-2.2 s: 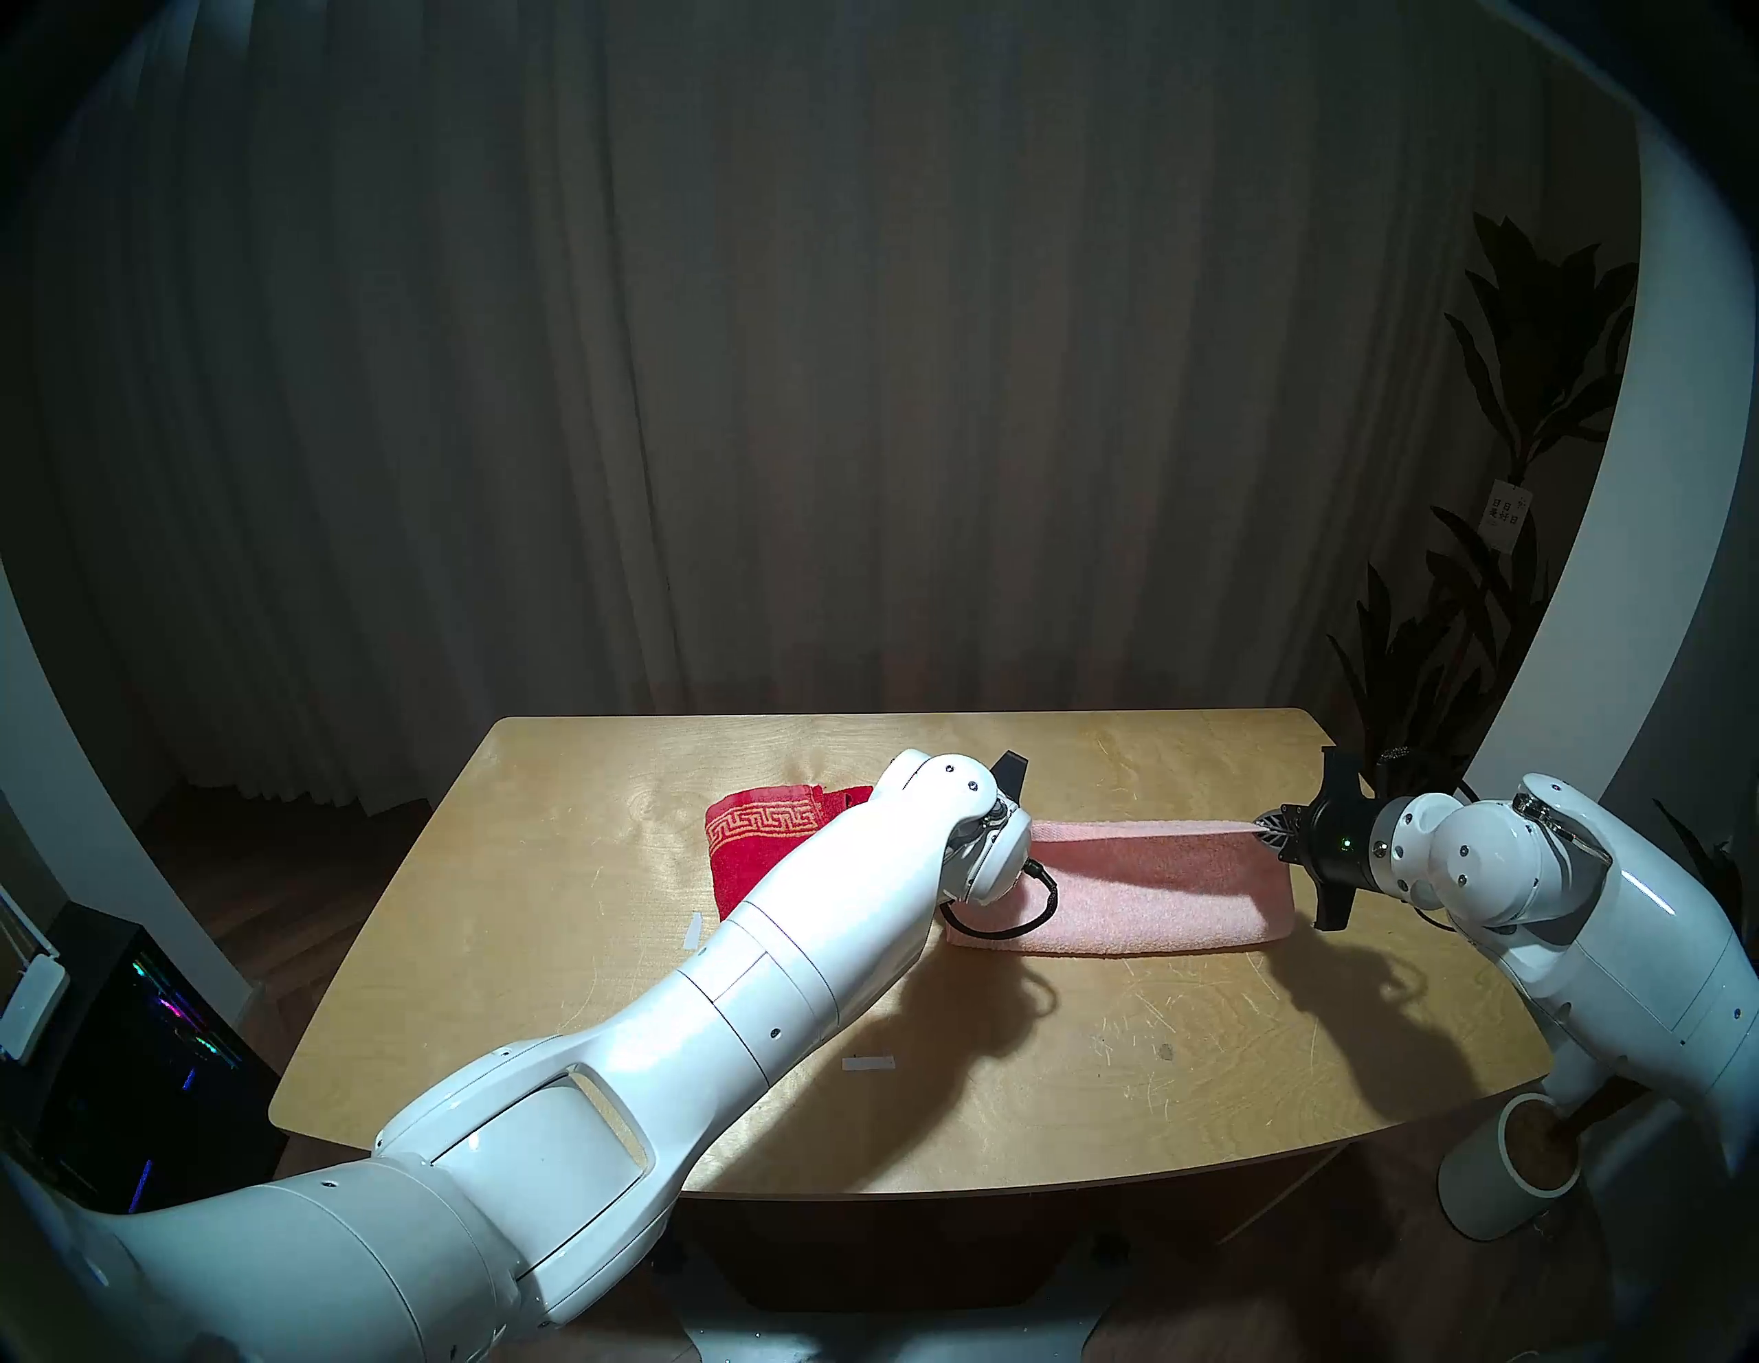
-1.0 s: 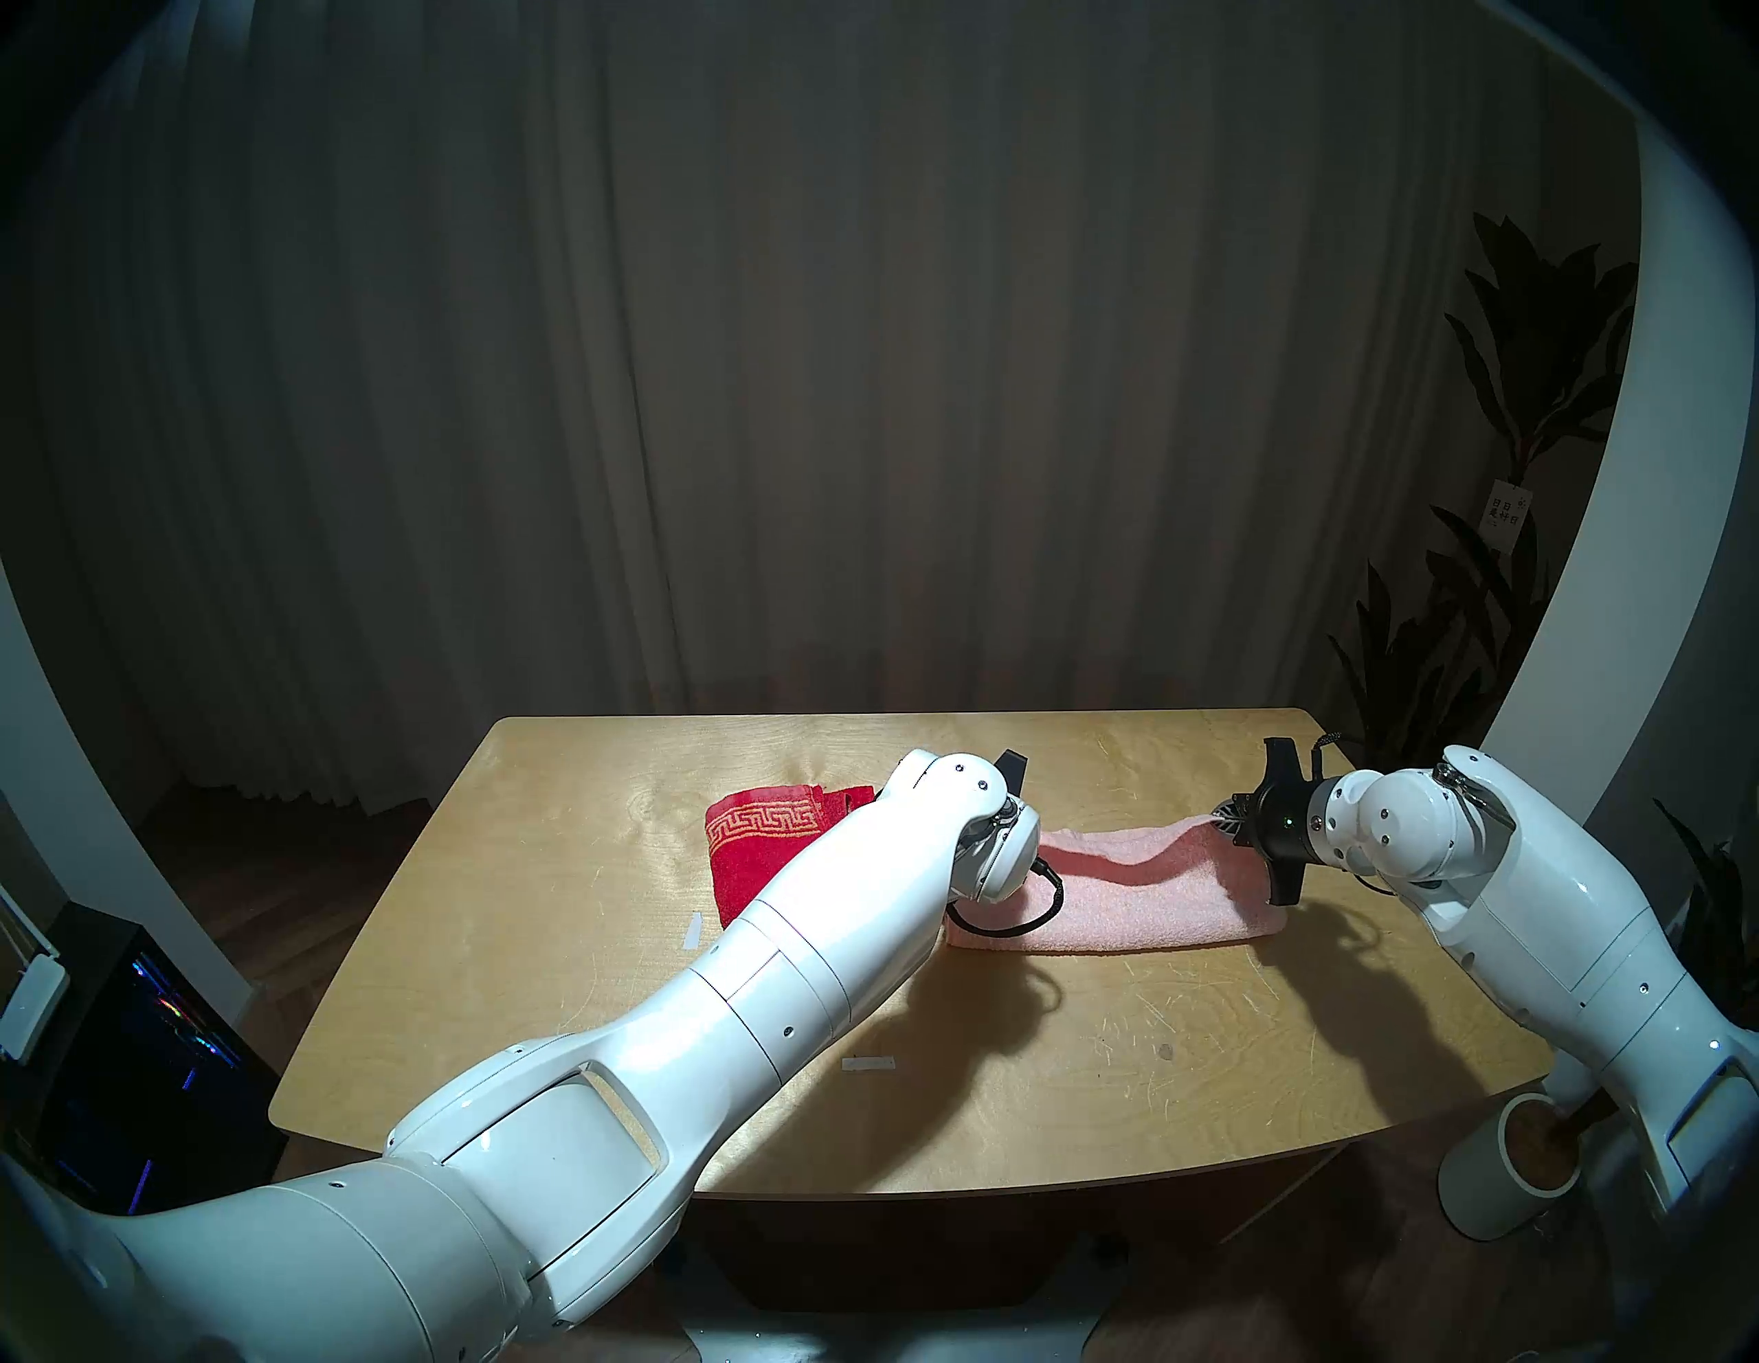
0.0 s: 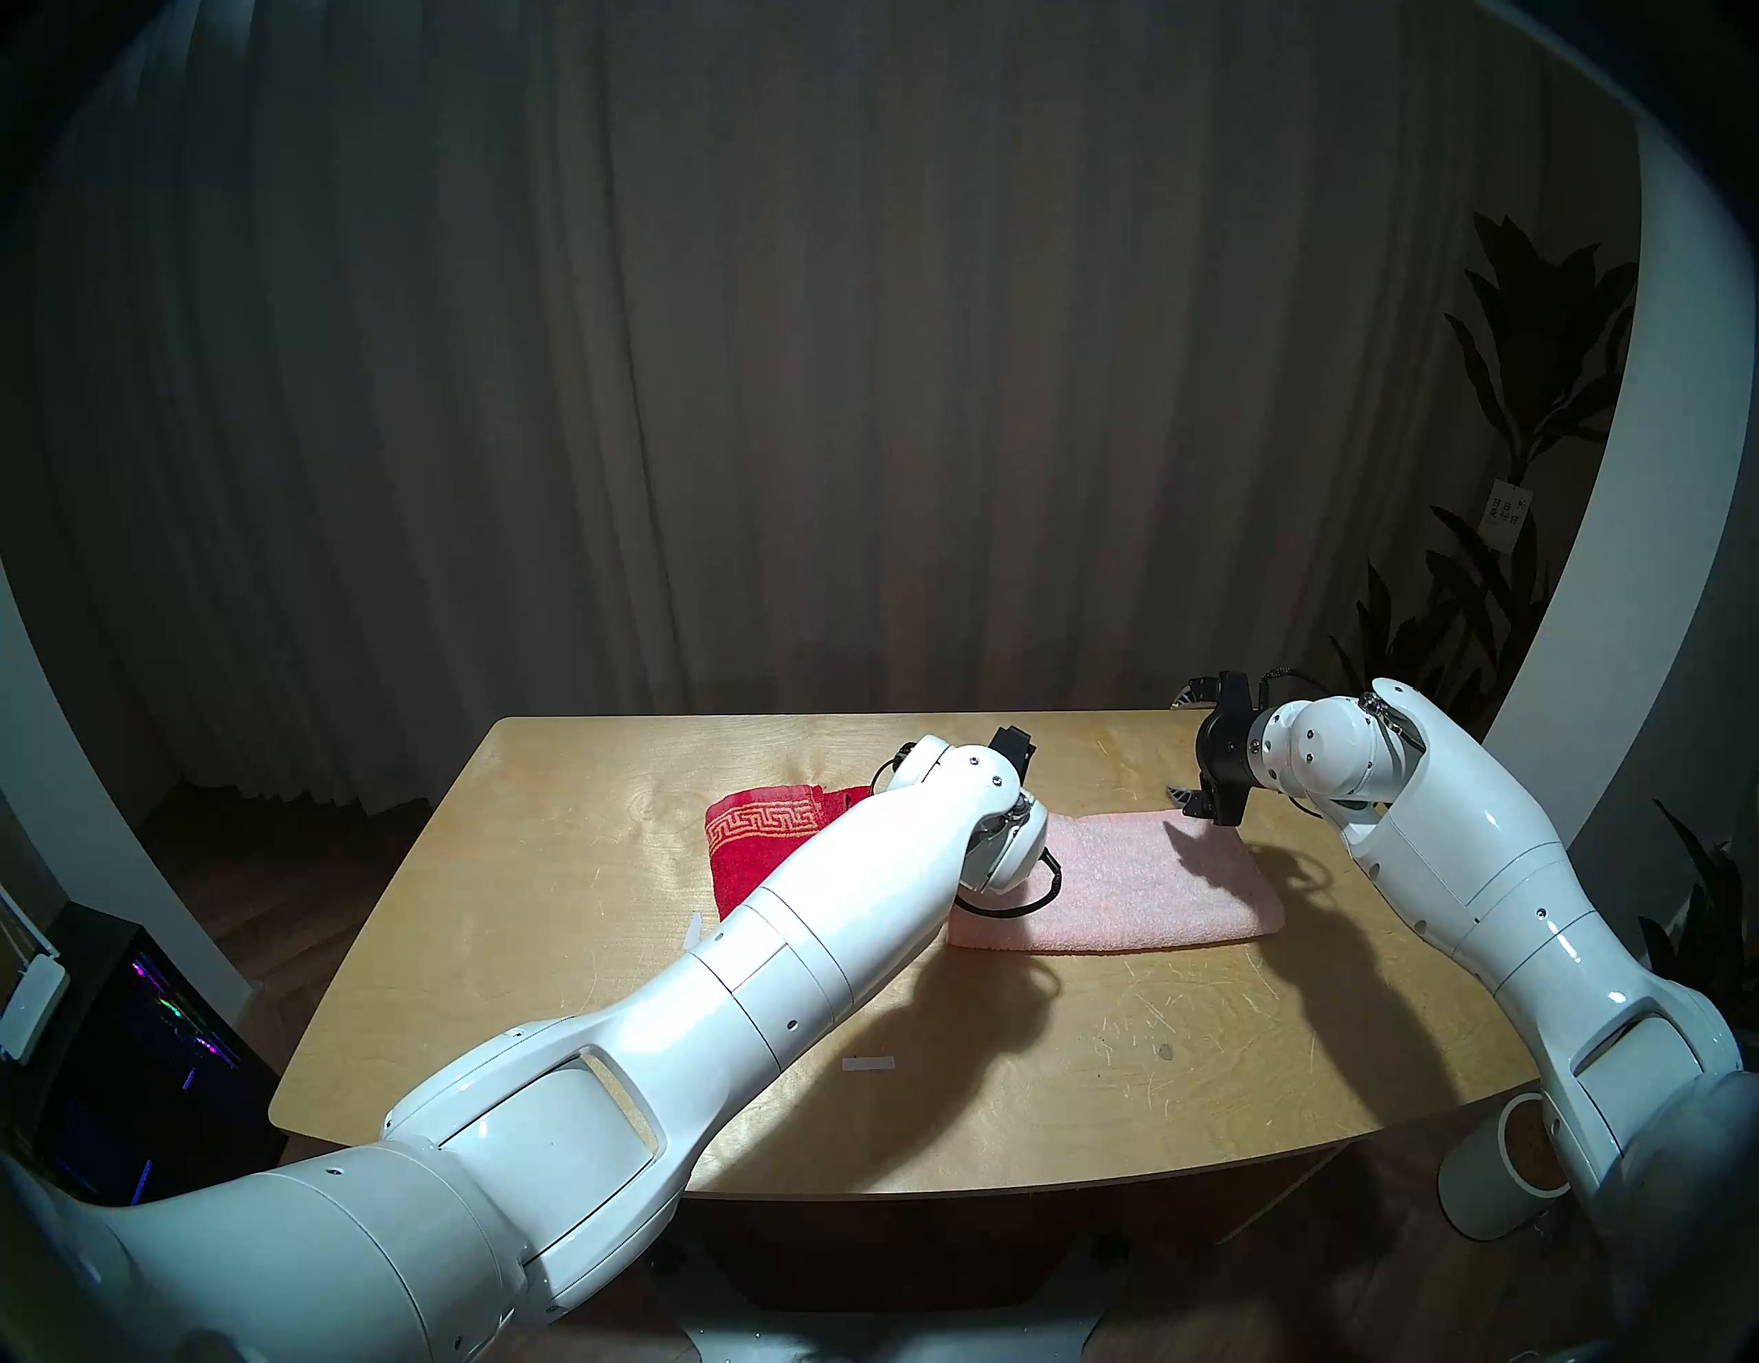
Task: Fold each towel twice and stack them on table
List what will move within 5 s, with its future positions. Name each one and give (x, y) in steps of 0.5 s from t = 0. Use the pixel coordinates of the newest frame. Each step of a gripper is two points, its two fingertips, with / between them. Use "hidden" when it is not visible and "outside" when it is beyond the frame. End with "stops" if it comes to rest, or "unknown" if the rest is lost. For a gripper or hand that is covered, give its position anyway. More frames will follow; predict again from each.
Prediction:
robot's left gripper: (975, 825)/(1014, 764) (989, 756)/(1041, 700) (883, 723)/(932, 666) (792, 729)/(839, 674) (736, 746)/(788, 695) (717, 759)/(773, 713) (717, 779)/(776, 738) (737, 792)/(798, 756) (759, 800)/(823, 770) (777, 814)/(841, 788) (790, 820)/(852, 792)
robot's right gripper: (1166, 778)/(1171, 707) (1121, 718)/(1126, 644) (1100, 719)/(1101, 639) (1118, 775)/(1113, 694) (1172, 874)/(1158, 794) (1222, 882)/(1204, 800) (1262, 920)/(1235, 839) (1288, 976)/(1255, 896) (1315, 1007)/(1285, 928) (1317, 1004)/(1296, 925) (1340, 973)/(1332, 895)

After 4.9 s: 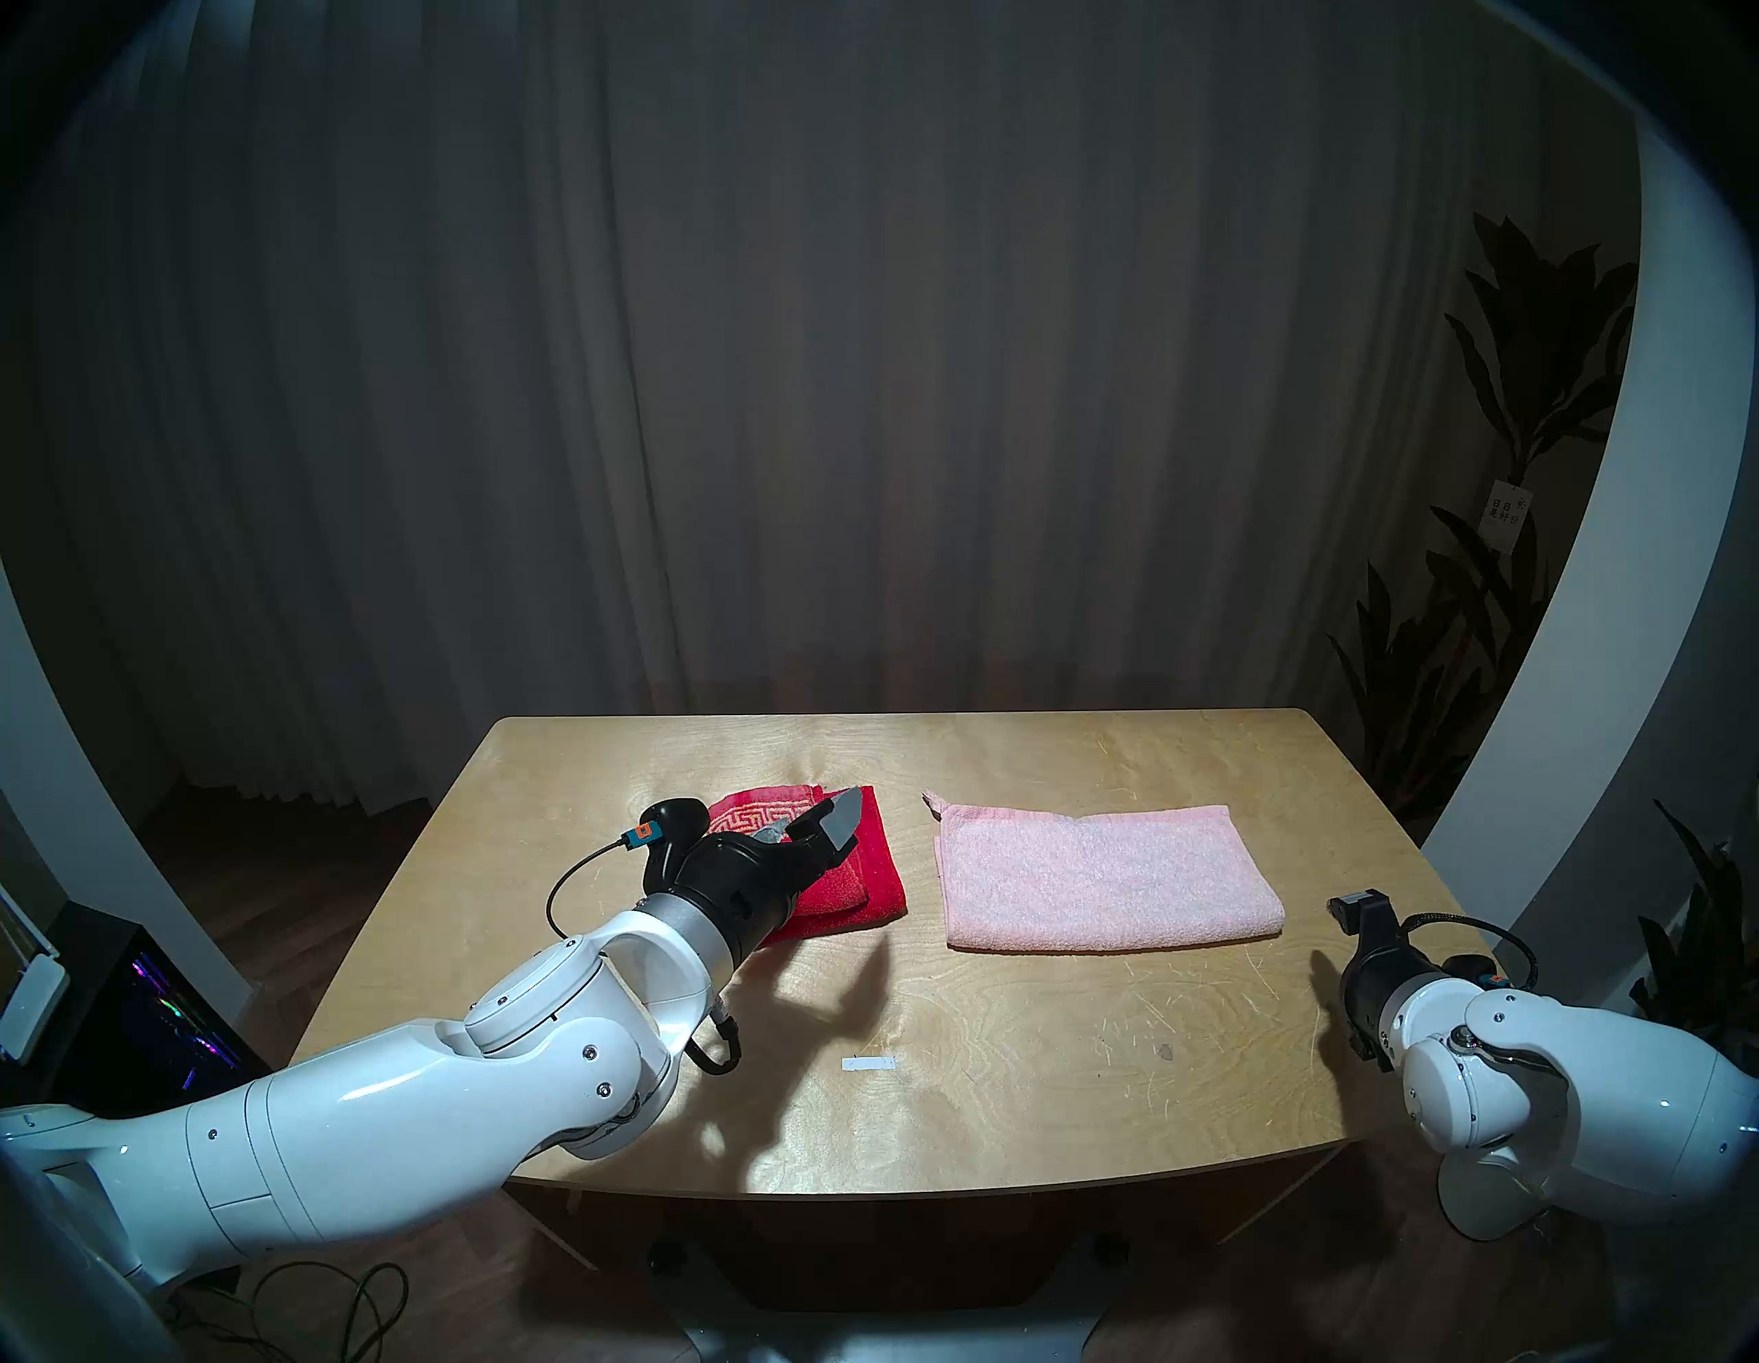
pink towel: (1105, 879) (1105, 879) (1105, 879) (1105, 879) (1104, 879) (1103, 879) (1099, 878) (1084, 873) (1058, 867) (1031, 867) (1004, 870)
robot's left gripper: (794, 822)/(857, 796) (745, 816)/(802, 779) (729, 818)/(785, 777) (708, 821)/(761, 775) (692, 828)/(743, 778) (686, 827)/(735, 776) (683, 828)/(729, 774) (650, 838)/(692, 781) (564, 857)/(600, 794) (501, 897)/(537, 830) (465, 912)/(502, 844)
robot's right gripper: (1337, 983)/(1326, 905) (1328, 967)/(1334, 891) (1286, 972)/(1293, 900) (1272, 950)/(1267, 881) (1257, 926)/(1245, 859) (1244, 927)/(1229, 863) (1236, 896)/(1236, 894) (1226, 839)/(1225, 838) (1131, 809)/(1129, 809) (1039, 848)/(1037, 848) (964, 871)/(962, 871)

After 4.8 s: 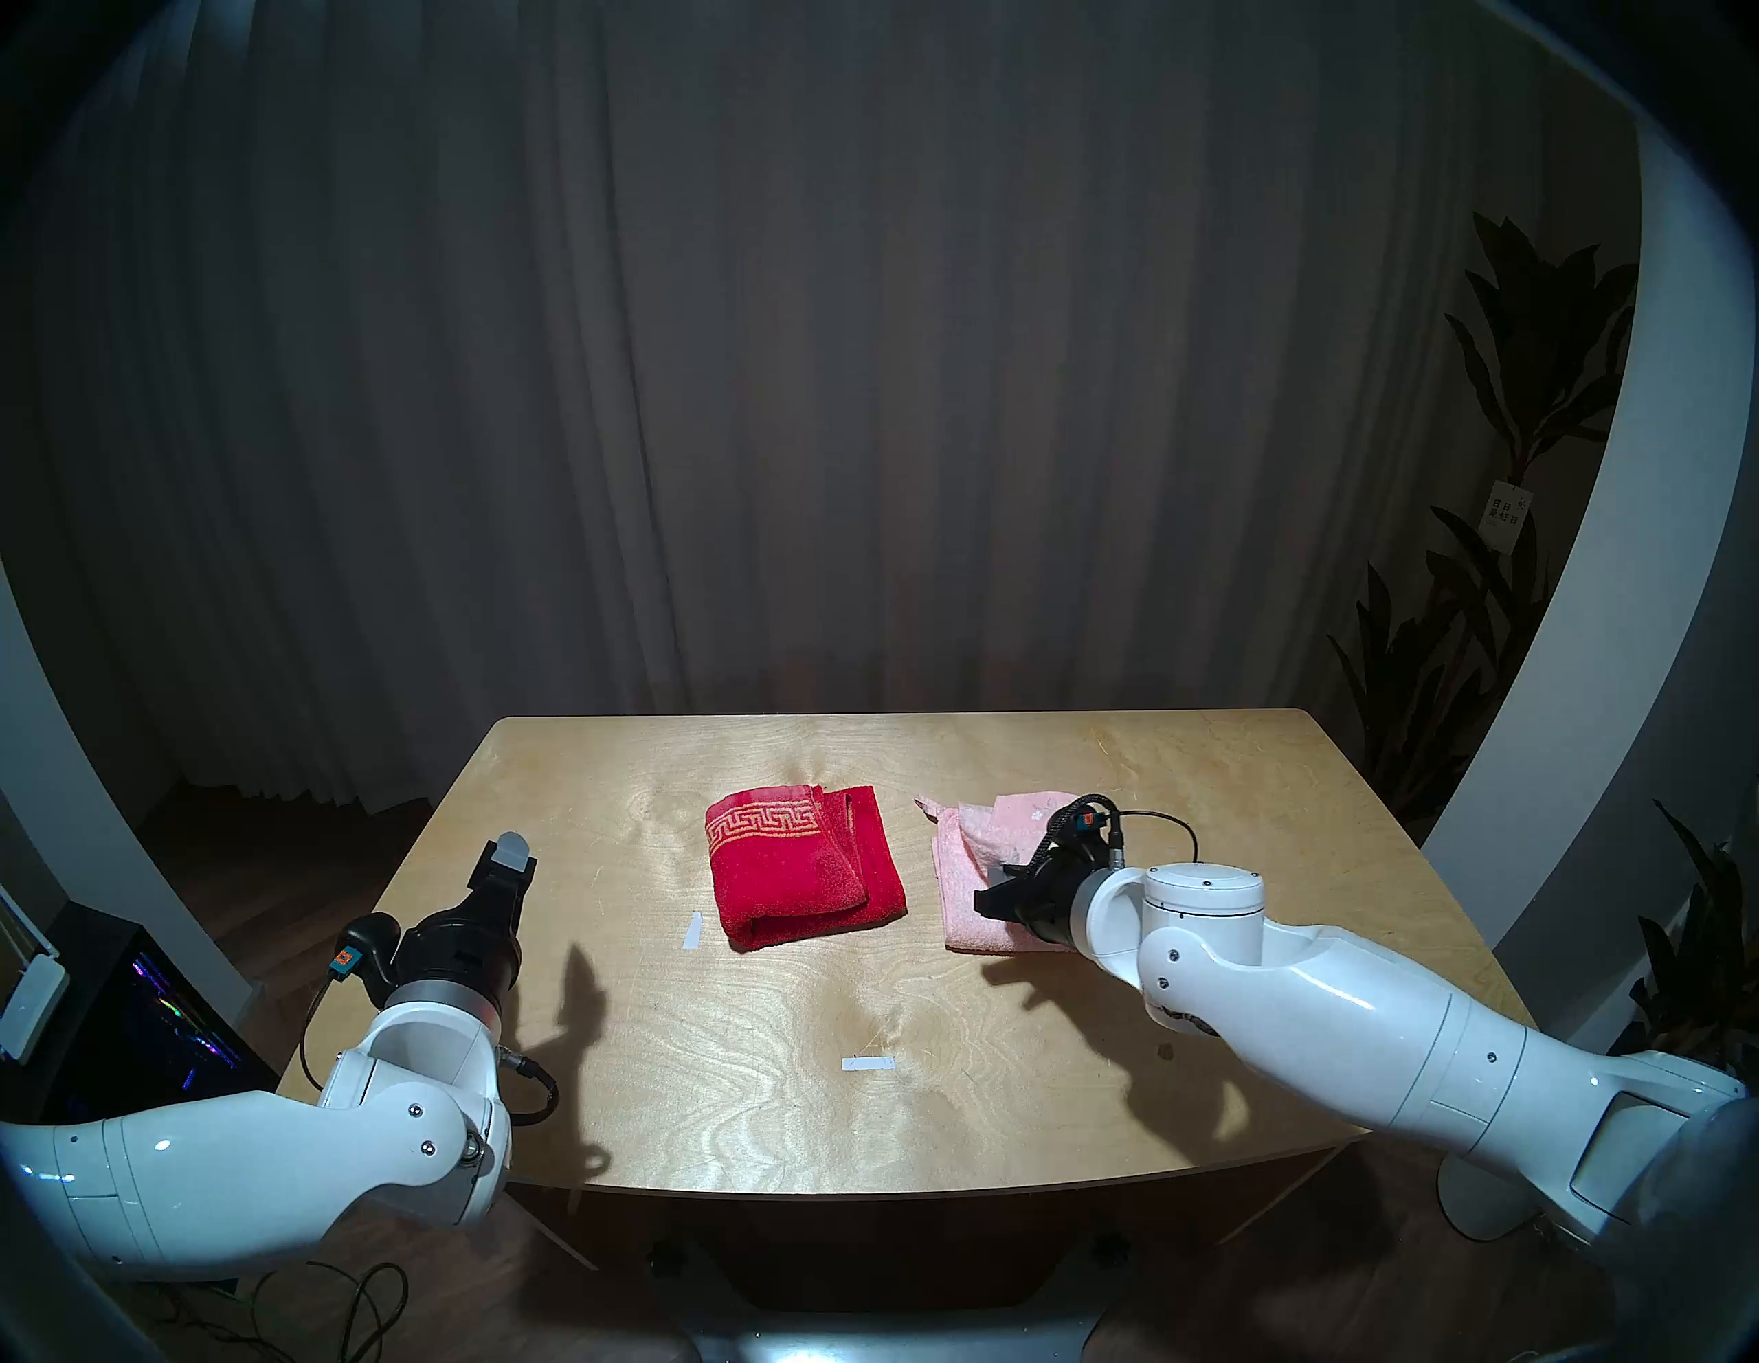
robot's left gripper: (481, 908)/(517, 841) (449, 913)/(484, 844) (432, 895)/(456, 826) (443, 908)/(462, 838) (460, 906)/(481, 837) (462, 913)/(485, 843) (501, 907)/(527, 839) (608, 917)/(636, 850) (711, 962)/(740, 892) (804, 976)/(836, 908) (872, 984)/(906, 919)
robot's right gripper: (990, 871)/(988, 871) (943, 872)/(941, 873) (954, 890)/(925, 898) (994, 895)/(932, 914) (1003, 894)/(941, 911) (977, 906)/(915, 925) (974, 925)/(911, 922) (970, 901)/(917, 867) (1102, 912)/(1060, 857) (1188, 926)/(1155, 861) (1214, 930)/(1188, 860)

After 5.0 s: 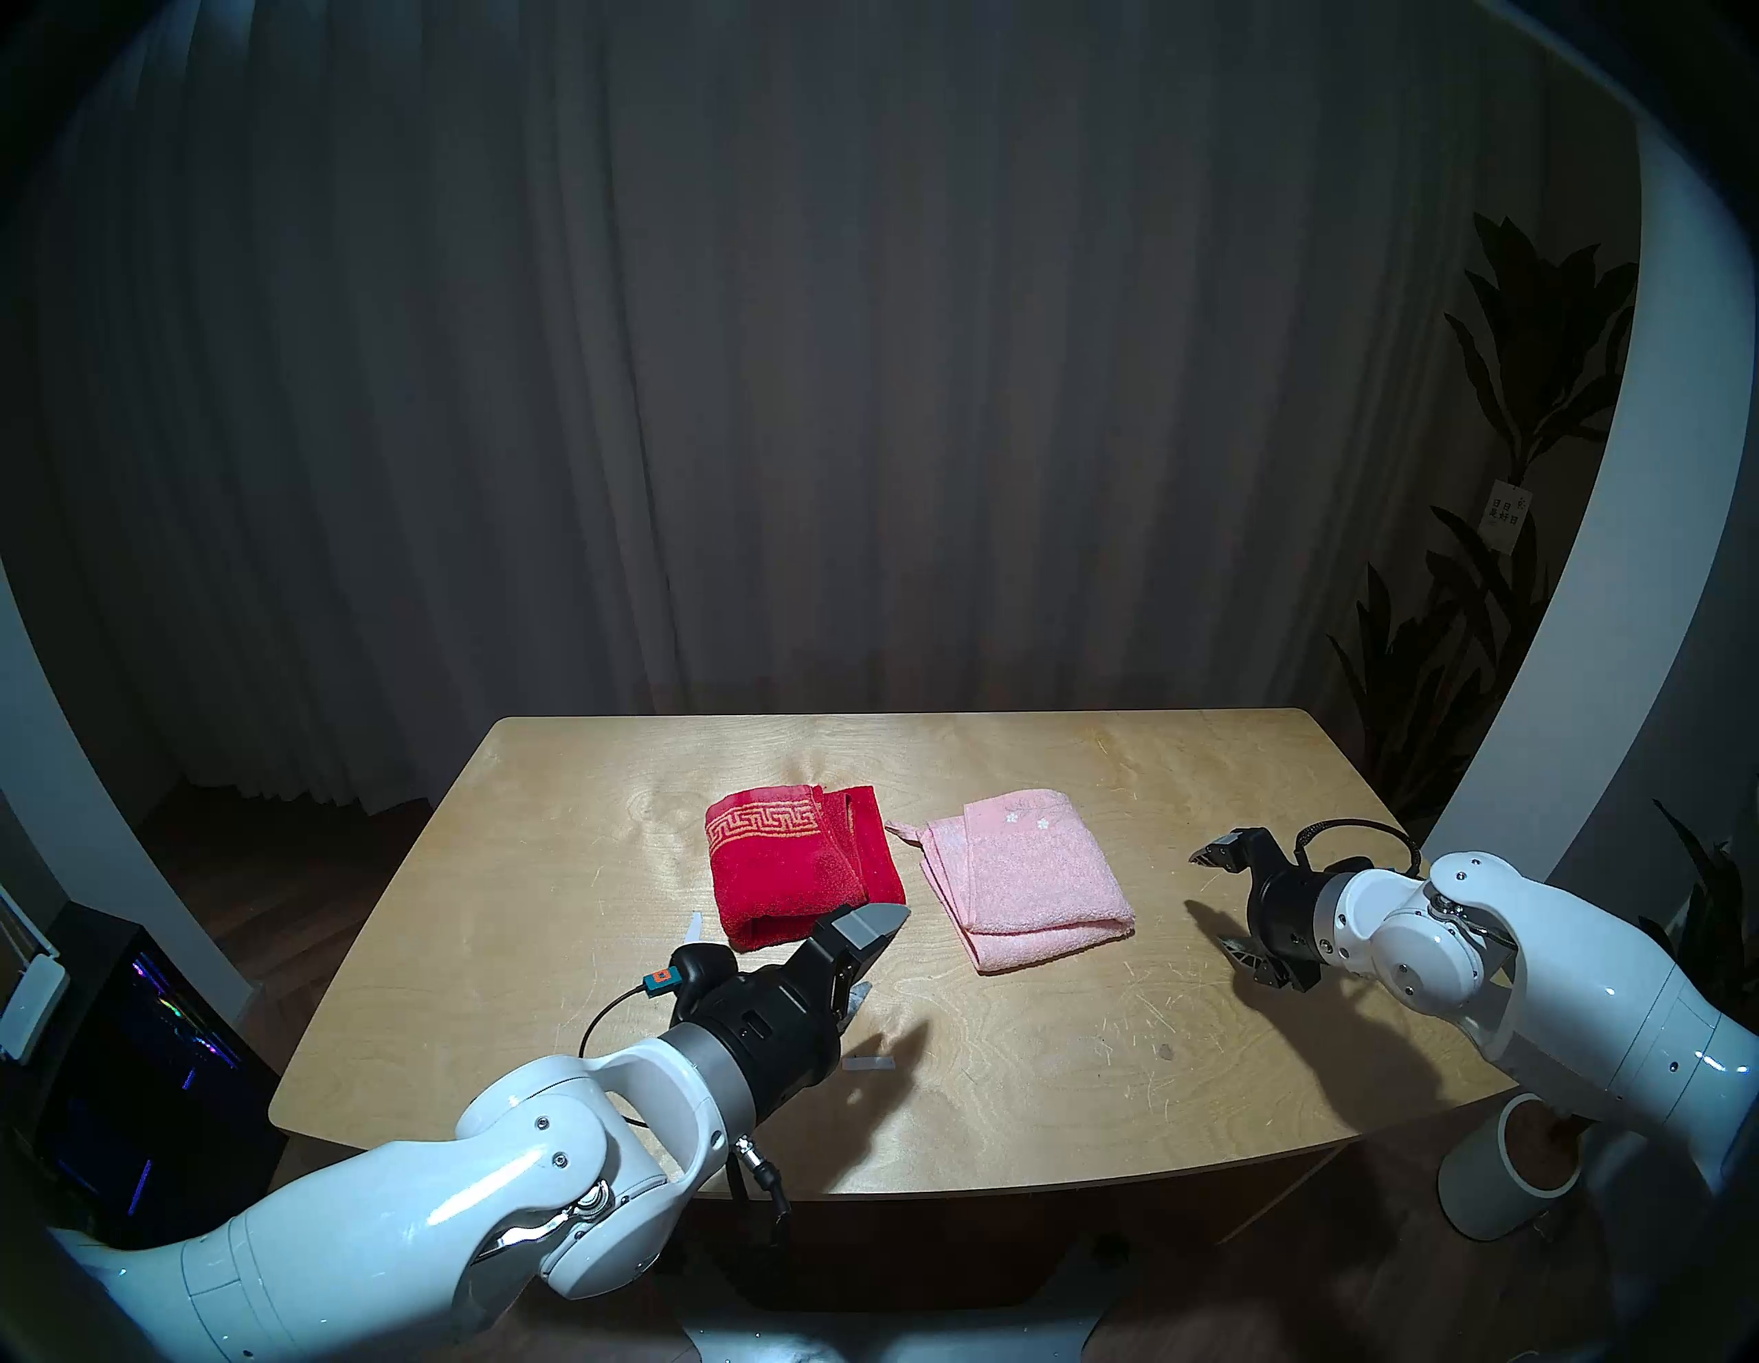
robot's left gripper: (872, 984)/(906, 919) (925, 995)/(966, 936) (982, 988)/(1029, 936) (1001, 956)/(1046, 906) (1079, 940)/(1123, 884) (993, 973)/(1030, 906) (994, 975)/(1035, 909) (1015, 955)/(1057, 894) (1019, 954)/(1061, 893) (1023, 926)/(1030, 916) (1011, 891)/(1013, 890)
robot's right gripper: (1214, 930)/(1188, 860) (1177, 939)/(1160, 865) (1163, 947)/(1150, 870) (1146, 947)/(1131, 870) (1144, 955)/(1120, 880) (1142, 956)/(1116, 882) (1136, 950)/(1108, 878) (1134, 953)/(1106, 880) (1117, 945)/(1091, 874) (1090, 911)/(1083, 889) (1073, 917)/(1072, 913)

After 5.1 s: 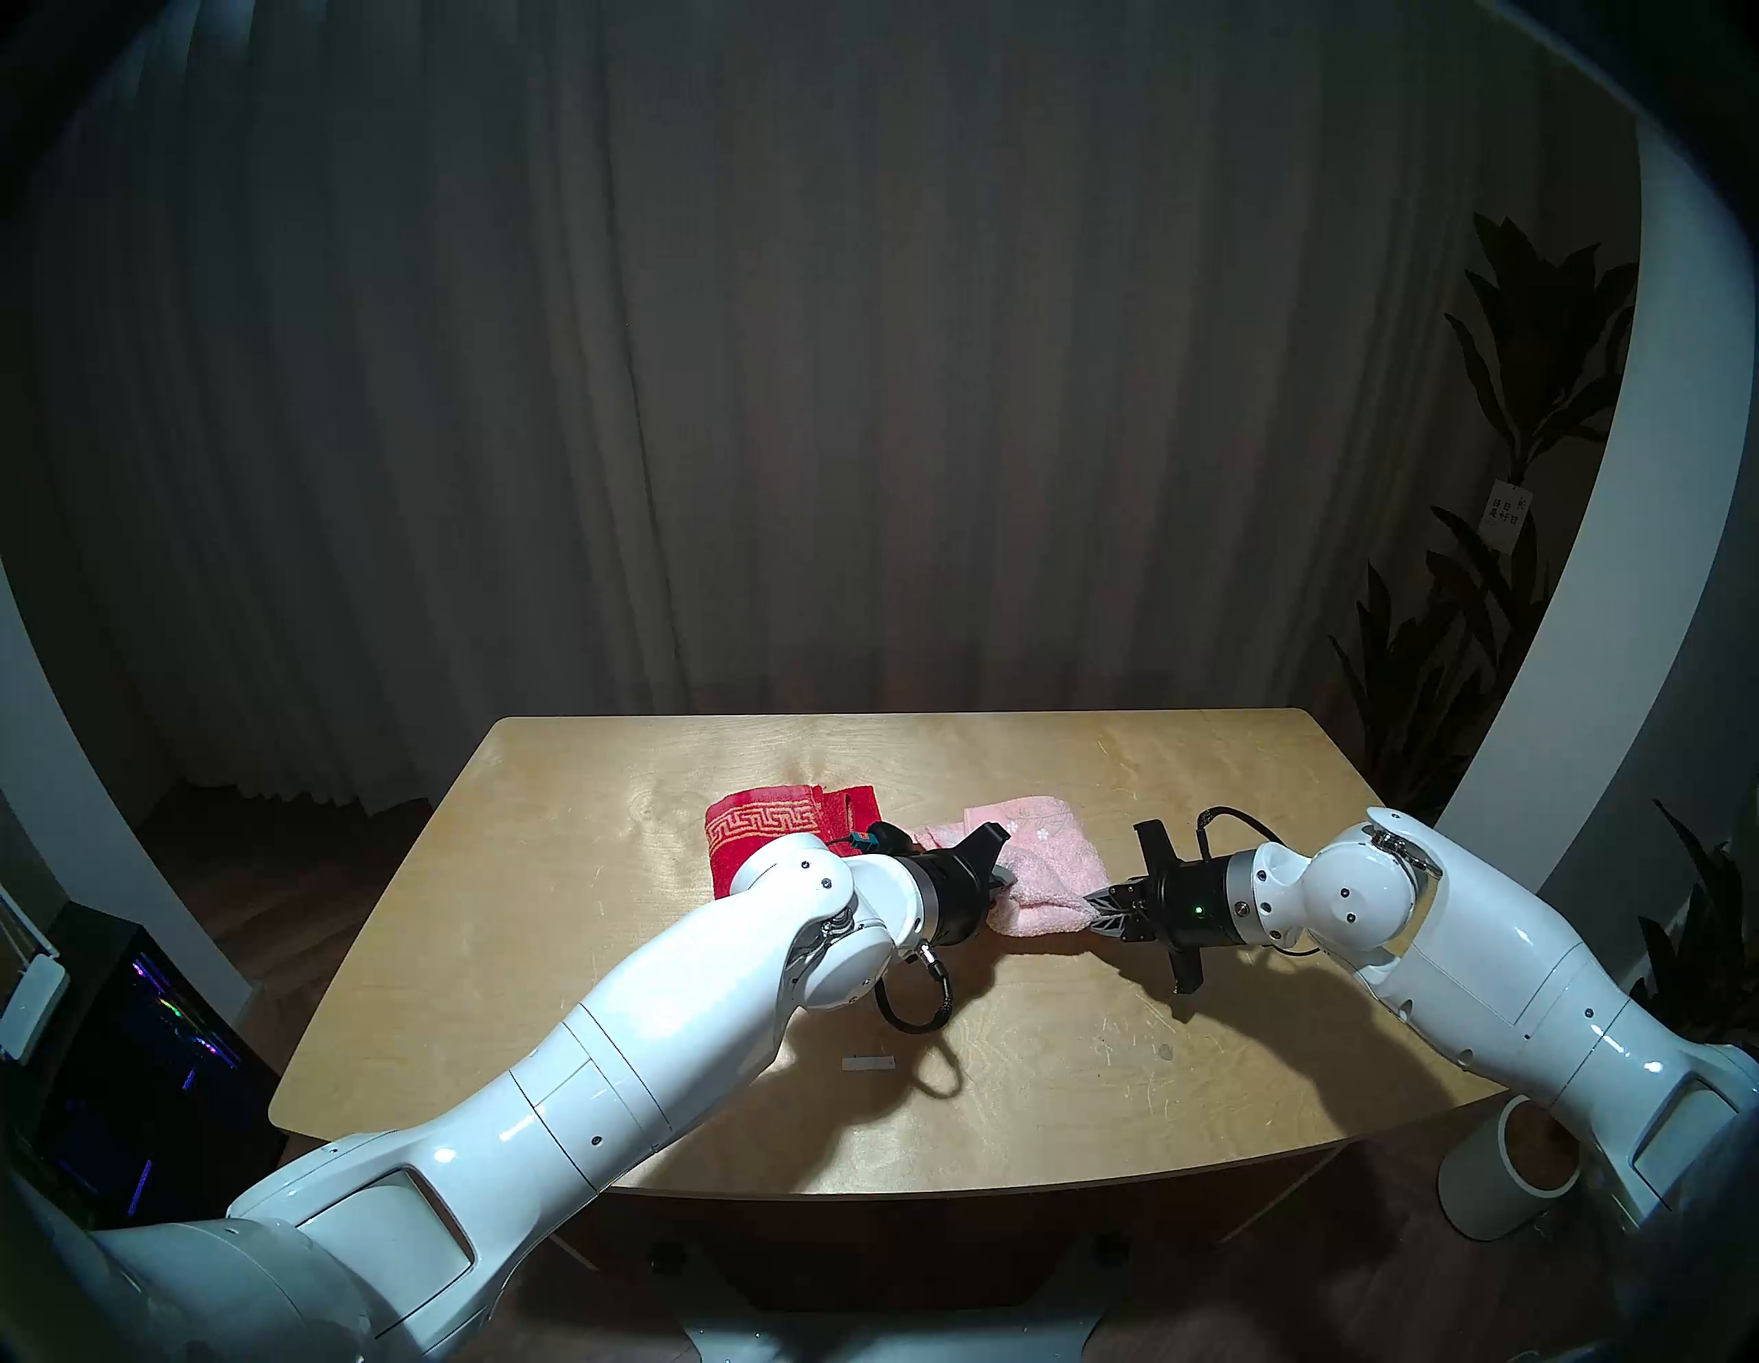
pink towel: (1020, 866) (1025, 847) (1020, 805) (994, 759) (907, 760) (834, 805) (802, 822) (776, 768) (769, 818) (778, 828) (783, 833)
robot's left gripper: (1011, 886)/(1013, 884) (1006, 864)/(1007, 863) (1000, 802)/(1002, 801) (966, 751)/(968, 750) (885, 739)/(886, 737) (805, 795)/(807, 793) (754, 814)/(755, 812) (721, 748)/(721, 747) (716, 818)/(717, 817) (737, 852)/(738, 851) (740, 866)/(742, 863)
robot's right gripper: (1074, 913)/(1073, 909) (1077, 876)/(1076, 873) (1074, 819)/(1074, 815) (1041, 778)/(1041, 775) (954, 779)/(954, 775) (872, 843)/(872, 839) (838, 847)/(838, 843) (824, 776)/(824, 771) (814, 824)/(814, 822) (830, 853)/(829, 851) (843, 862)/(843, 859)

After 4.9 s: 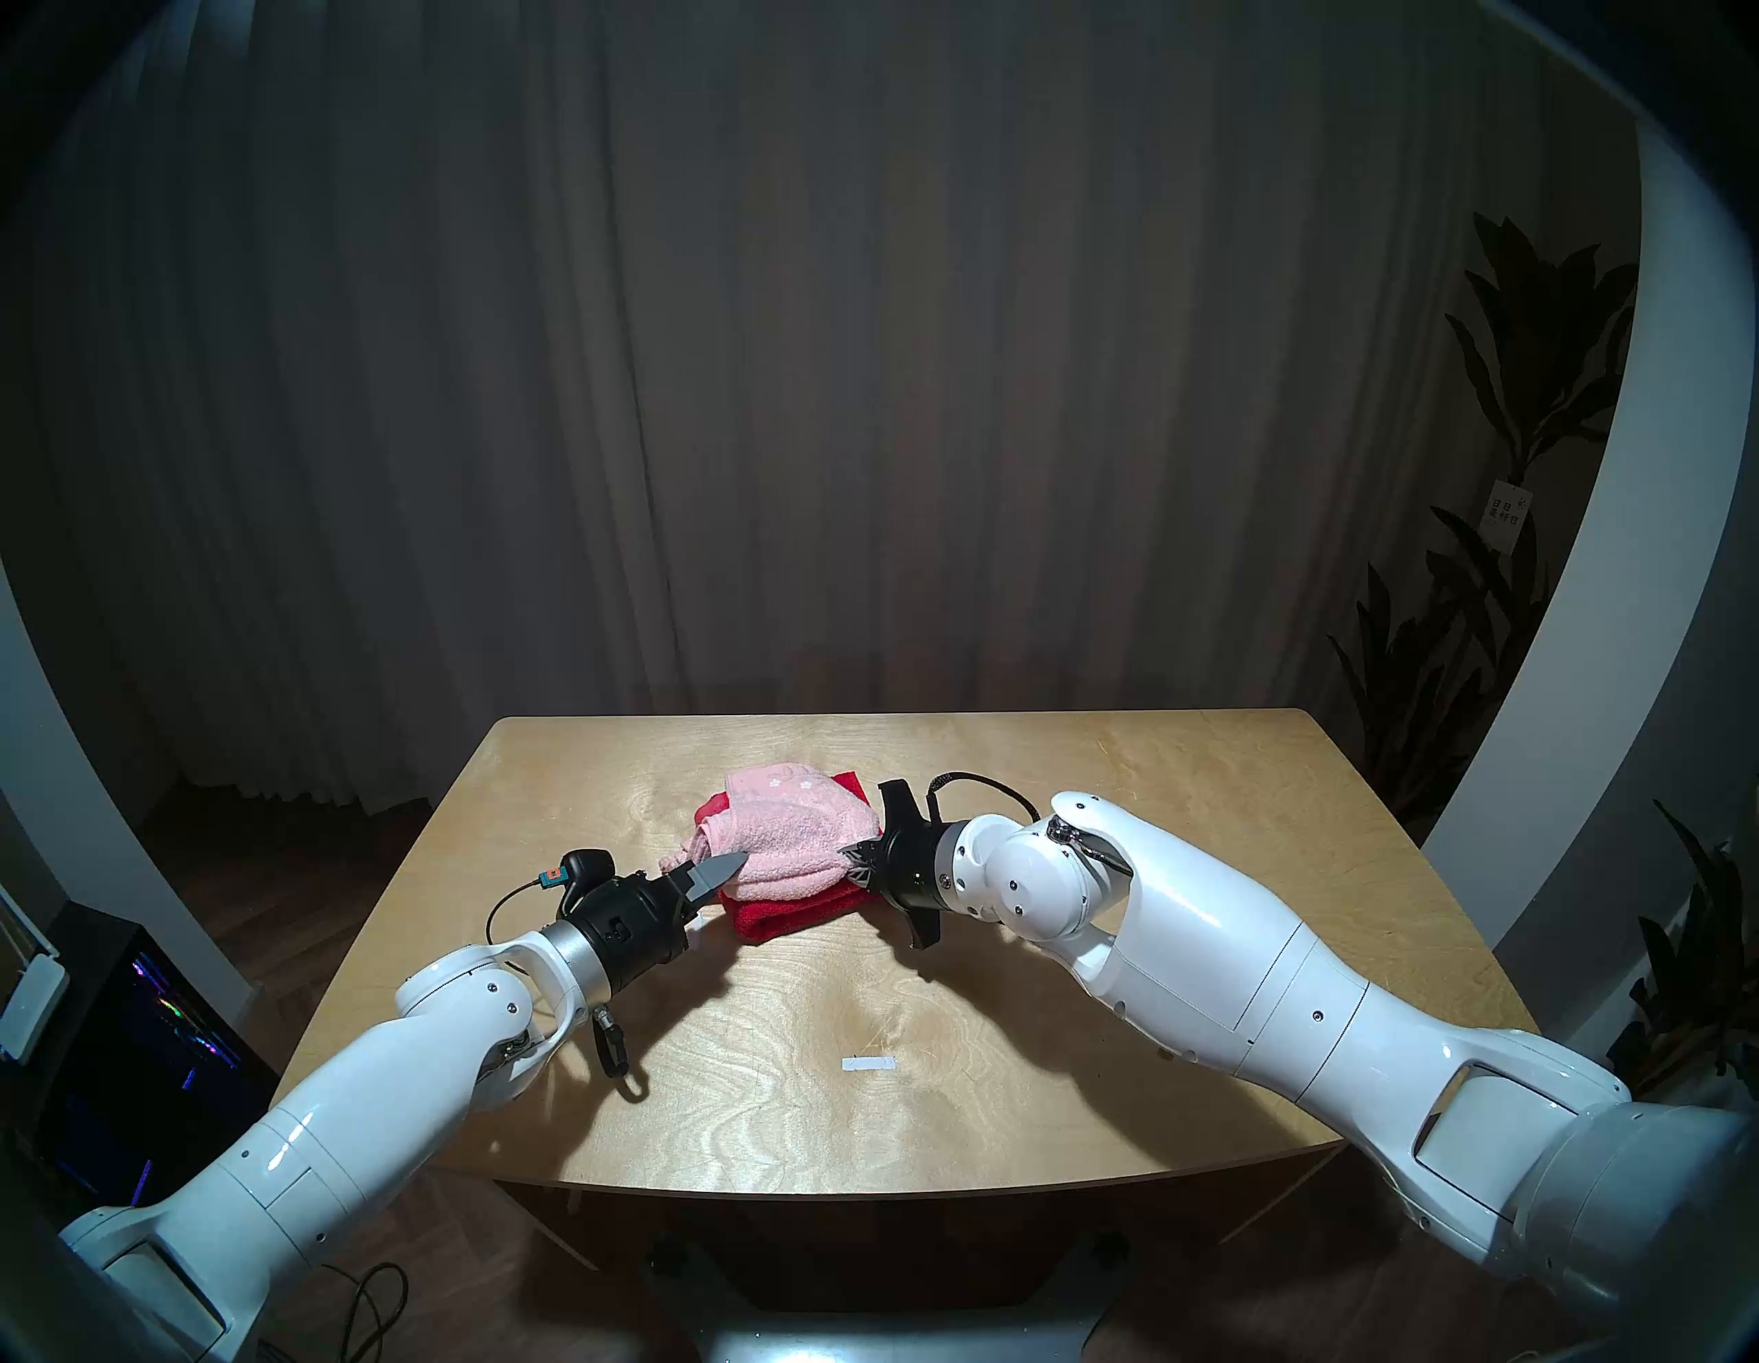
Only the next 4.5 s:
pink towel: (780, 833) (792, 835) (803, 837) (808, 841) stops
robot's left gripper: (742, 861)/(744, 860) (727, 893)/(744, 874) (726, 880)/(739, 865) (716, 871)/(727, 858) (703, 887)/(714, 875) (702, 881)/(714, 867) (716, 907)/(731, 892) (686, 910)/(700, 891) (654, 895)/(694, 868) (619, 831)/(679, 828)
robot's right gripper: (838, 861)/(838, 858) (856, 863)/(855, 861) (859, 869)/(859, 866) (868, 873)/(868, 871) (872, 888)/(869, 880) (894, 935)/(864, 861) (915, 950)/(883, 873) (917, 947)/(885, 871) (923, 943)/(892, 863) (1023, 846)/(990, 771)

